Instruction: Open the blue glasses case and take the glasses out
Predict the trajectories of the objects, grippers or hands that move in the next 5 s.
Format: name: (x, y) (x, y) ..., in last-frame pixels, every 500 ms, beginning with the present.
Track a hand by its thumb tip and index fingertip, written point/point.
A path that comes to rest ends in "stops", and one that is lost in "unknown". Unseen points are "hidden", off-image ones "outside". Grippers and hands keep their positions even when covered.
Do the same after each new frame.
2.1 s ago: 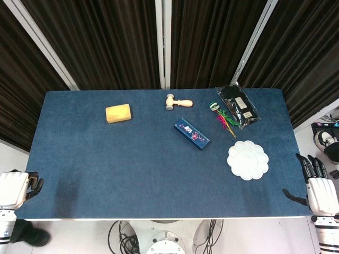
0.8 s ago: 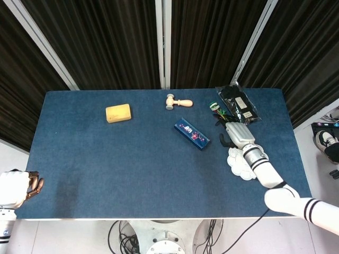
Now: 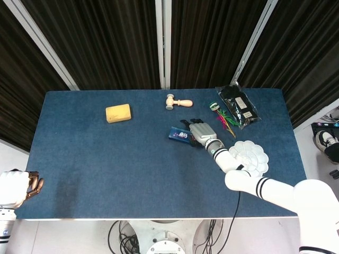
blue glasses case: (188, 138) (182, 143) (182, 143) (182, 143) (182, 143) (184, 145) (189, 148) (191, 147) (190, 146) (183, 148) (172, 150)
thin-framed glasses: hidden hidden hidden hidden hidden hidden (192, 153) (192, 153) (192, 153) (184, 156) (172, 158)
right robot hand: (191, 141)/(181, 121) (188, 151)/(174, 124) (192, 148)/(178, 128) (190, 148)/(178, 130) (189, 148)/(178, 132) (191, 149)/(180, 134) (194, 148)/(185, 134) (192, 149)/(181, 128) (206, 155)/(193, 131) (208, 165)/(195, 143) (195, 173)/(179, 155)

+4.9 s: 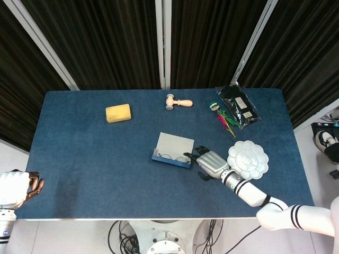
blue glasses case: (173, 150) (168, 151) (168, 151) (186, 151) (195, 156) (197, 157) (197, 157) (197, 157) (197, 157) (194, 156) (185, 146)
thin-framed glasses: (173, 158) (165, 159) hidden (181, 152) (188, 152) (190, 152) (190, 152) (190, 152) (190, 152) (188, 151) (182, 140)
right robot hand: (199, 173)/(184, 154) (180, 172)/(161, 157) (155, 168)/(137, 155) (173, 154)/(158, 138) (190, 151)/(175, 131) (190, 151)/(175, 135) (189, 151)/(178, 138) (189, 150)/(180, 139) (188, 149)/(180, 139) (186, 148)/(178, 138) (179, 137)/(174, 126)

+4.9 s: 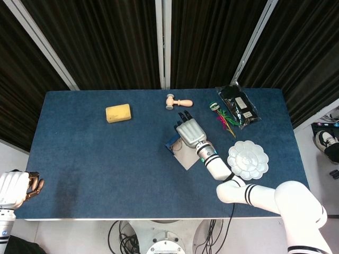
blue glasses case: (185, 148) (182, 141) (182, 141) stops
thin-framed glasses: (182, 141) (180, 137) (190, 153) (193, 157) (193, 157) (193, 157) (193, 157) (191, 158) (177, 166) (157, 173) (155, 173)
right robot hand: (180, 138)/(175, 127) (177, 132)/(172, 121) (176, 132)/(171, 120) (177, 136)/(166, 118) (191, 154)/(183, 140) (192, 158)/(185, 146) (192, 157)/(185, 148) (190, 158)/(183, 150) (176, 166)/(168, 159) (166, 170)/(157, 161) (209, 155)/(200, 138)

